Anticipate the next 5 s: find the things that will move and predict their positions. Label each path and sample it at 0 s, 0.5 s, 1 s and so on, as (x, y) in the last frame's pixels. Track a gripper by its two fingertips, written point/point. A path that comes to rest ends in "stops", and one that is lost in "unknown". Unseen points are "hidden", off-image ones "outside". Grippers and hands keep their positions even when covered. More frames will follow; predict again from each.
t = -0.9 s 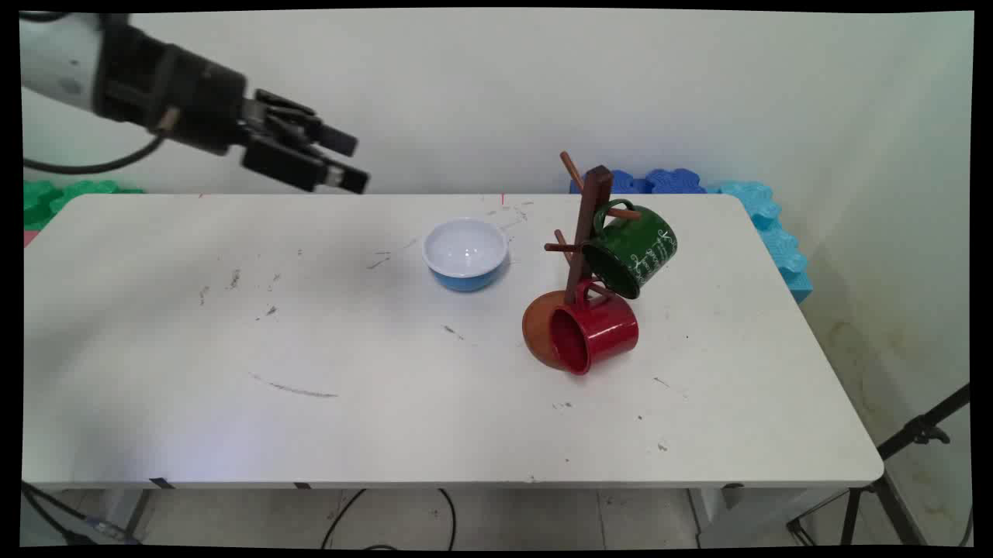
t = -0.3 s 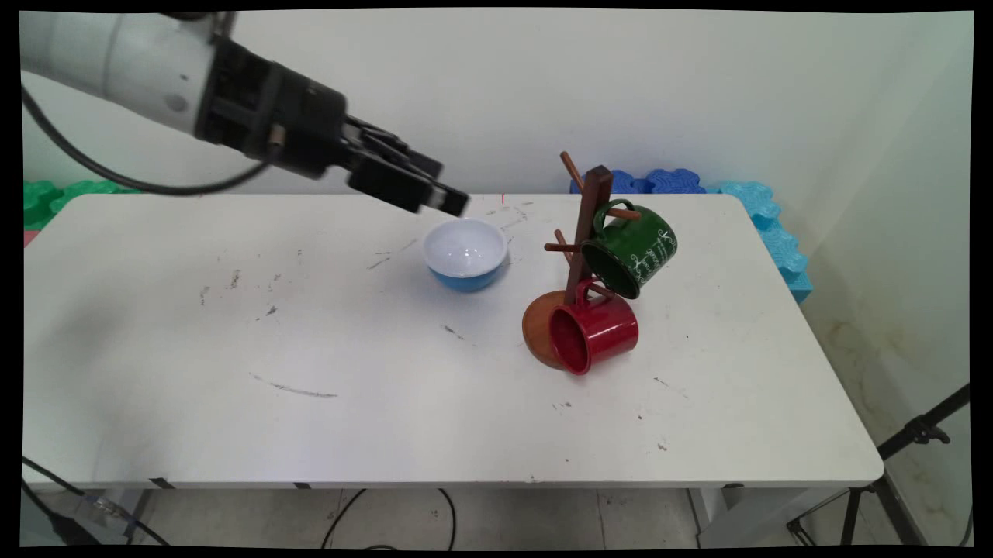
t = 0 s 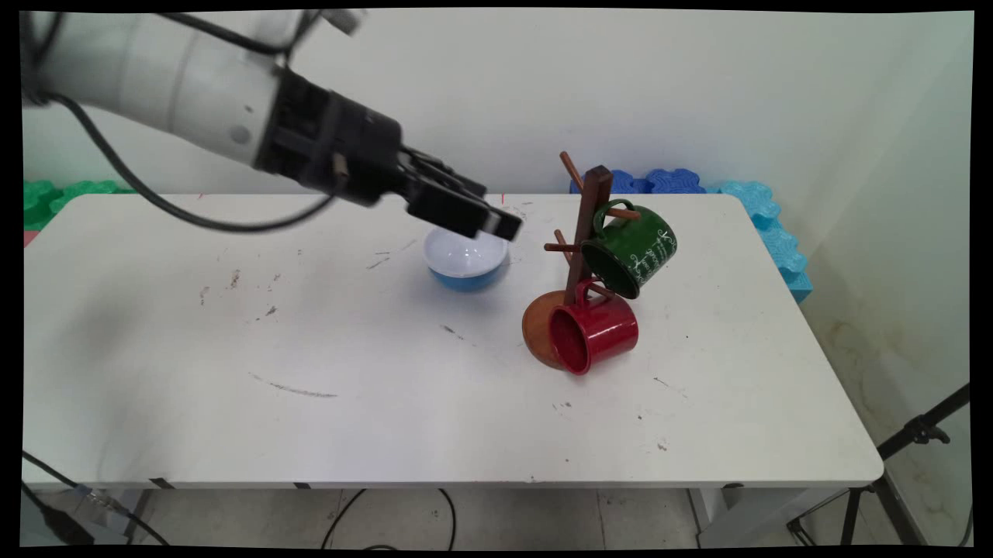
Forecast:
green mug with white lettering: (630, 250) (630, 250) (630, 250) (630, 250) (630, 250) (631, 248) (640, 239) (651, 230) (655, 232) (657, 242) (649, 247)
black two-finger gripper: (518, 229)/(484, 194) (569, 273)/(527, 236) (609, 298)/(565, 256) (634, 302)/(599, 262) (650, 297)/(617, 260) (657, 288)/(635, 263) (656, 277)/(646, 267) (658, 272)/(649, 262) (659, 267)/(650, 258) (655, 262)/(649, 254) (641, 261)/(635, 254)

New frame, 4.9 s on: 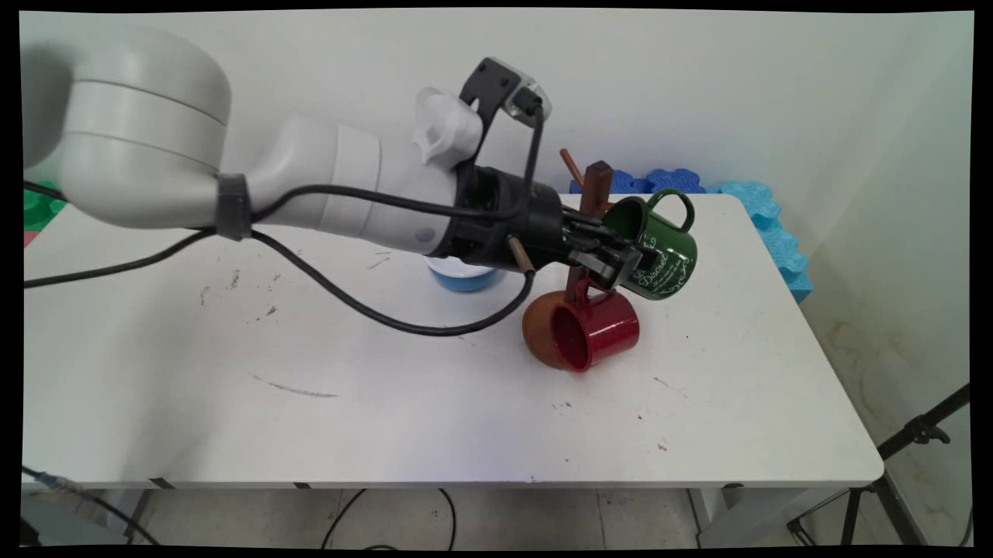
green mug with white lettering: (649, 246) (649, 249) (604, 242) (557, 235) (499, 236) (431, 245) (373, 255) (376, 276) (390, 290) (414, 299) (428, 306)
black two-finger gripper: (642, 260)/(636, 254) (635, 262)/(630, 254) (589, 258)/(584, 250) (540, 254)/(535, 245) (481, 257)/(477, 248) (415, 267)/(412, 257) (358, 277)/(356, 268) (362, 296)/(361, 287) (379, 310)/(377, 301) (406, 319)/(403, 309) (421, 326)/(419, 317)

